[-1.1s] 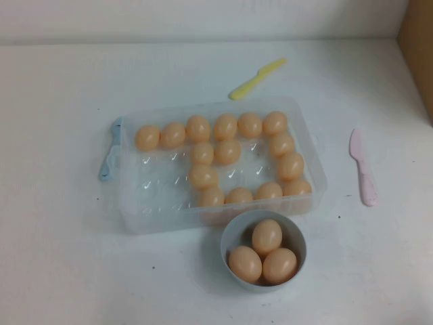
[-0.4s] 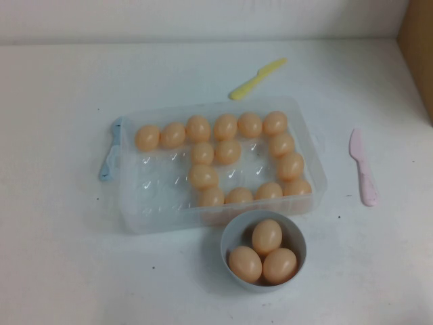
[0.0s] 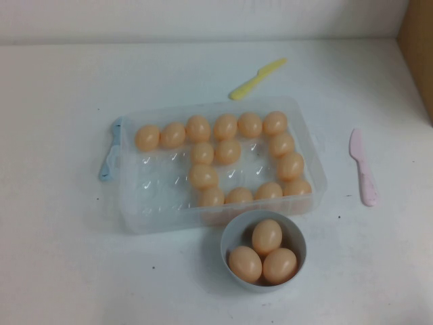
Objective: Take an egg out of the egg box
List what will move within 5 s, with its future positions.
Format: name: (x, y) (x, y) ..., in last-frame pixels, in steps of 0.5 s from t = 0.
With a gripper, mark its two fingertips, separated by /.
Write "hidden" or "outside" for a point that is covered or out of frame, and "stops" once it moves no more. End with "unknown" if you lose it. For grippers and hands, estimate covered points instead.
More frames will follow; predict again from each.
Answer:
robot's left gripper: outside outside outside outside outside outside outside (56, 180)/(56, 180) (164, 155)/(164, 155) (186, 159)/(202, 169) (193, 166)/(219, 177)

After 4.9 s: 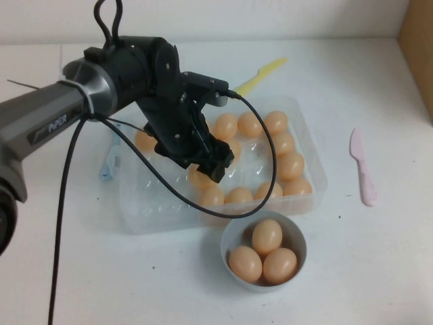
light brown egg: (202, 177) (204, 179) hidden hidden (267, 242) (264, 243) stops
robot's left gripper: (191, 165)/(217, 176) (192, 174)/(217, 185) (196, 174)/(217, 183) (205, 130)/(228, 144) (264, 228)/(286, 249) (259, 224)/(281, 248) (252, 191)/(271, 212) (209, 210)/(209, 210) (148, 241)/(148, 241) (135, 260)/(135, 260) (40, 275)/(40, 275)

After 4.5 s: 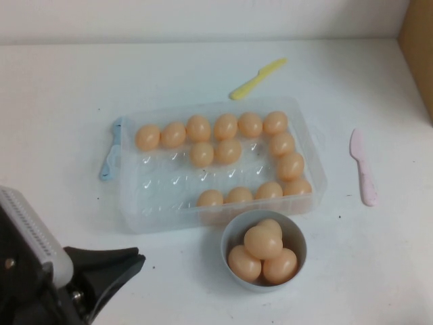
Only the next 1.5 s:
robot's left gripper: (135, 260)/(135, 260) (40, 275)/(40, 275) outside outside

